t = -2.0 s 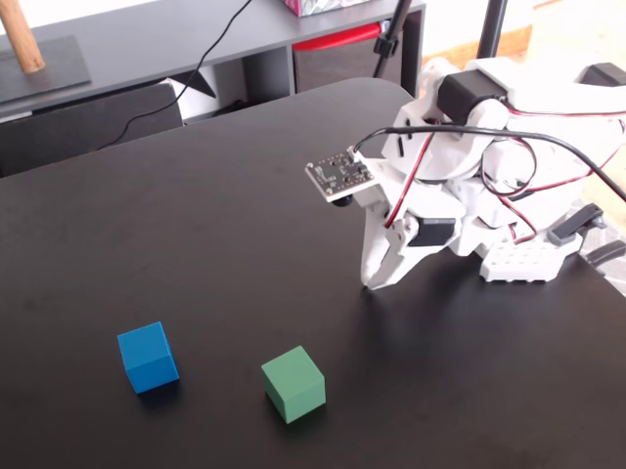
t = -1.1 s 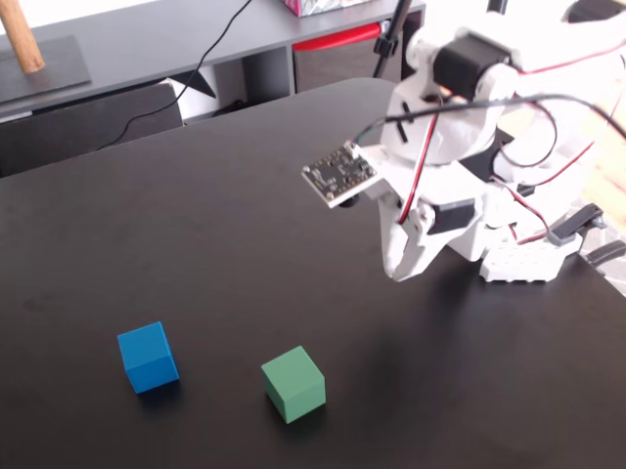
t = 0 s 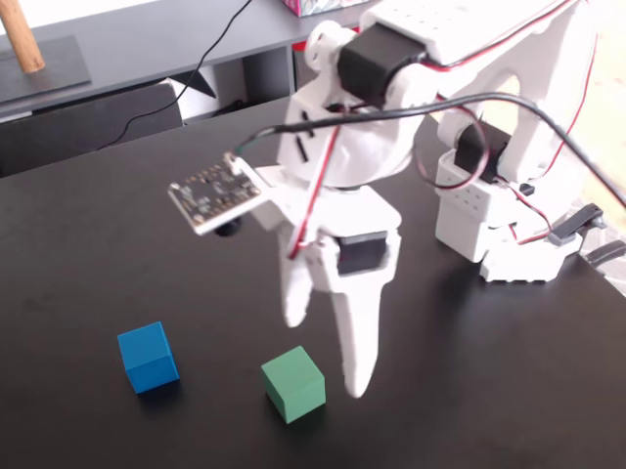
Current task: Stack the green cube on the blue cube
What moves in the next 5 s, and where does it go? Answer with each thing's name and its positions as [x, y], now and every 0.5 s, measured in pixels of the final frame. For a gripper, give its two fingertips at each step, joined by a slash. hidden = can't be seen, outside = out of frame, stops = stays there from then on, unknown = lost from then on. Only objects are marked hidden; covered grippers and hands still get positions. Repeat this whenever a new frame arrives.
green cube: [293, 384] [293, 384] [293, 384] [293, 384] [289, 381] [284, 378] [272, 354] [194, 316] [127, 313] [129, 324] [132, 332]
gripper: [294, 330]/[330, 386] [260, 343]/[291, 405] [287, 358]/[317, 419] [277, 368]/[302, 419] [289, 369]/[304, 399] [290, 373]/[301, 395] [283, 346]/[292, 368] [203, 311]/[206, 333] [140, 310]/[137, 333] [154, 331]/[152, 354] [141, 331]/[140, 354]

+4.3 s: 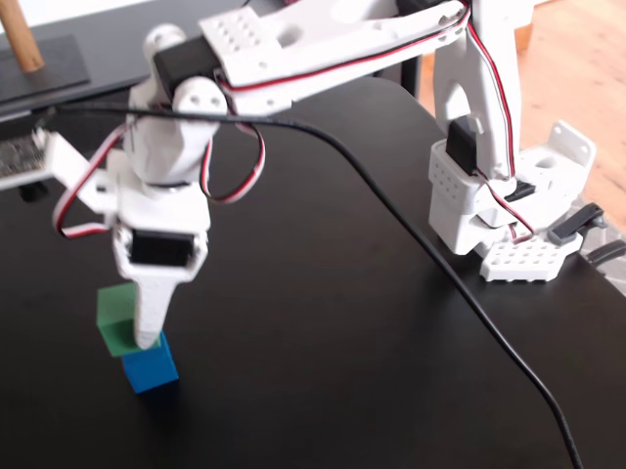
green cube: [129, 319] [130, 333] [136, 330] [140, 327] stops
gripper: [142, 317]/[139, 340] [144, 334]/[143, 357] [146, 330]/[147, 353] [158, 327]/[161, 362] [155, 322]/[158, 375] [161, 264]/[164, 313] [229, 211]/[245, 255] [303, 213]/[306, 216] [335, 246]/[335, 246] [350, 274]/[350, 274] [364, 287]/[364, 287]

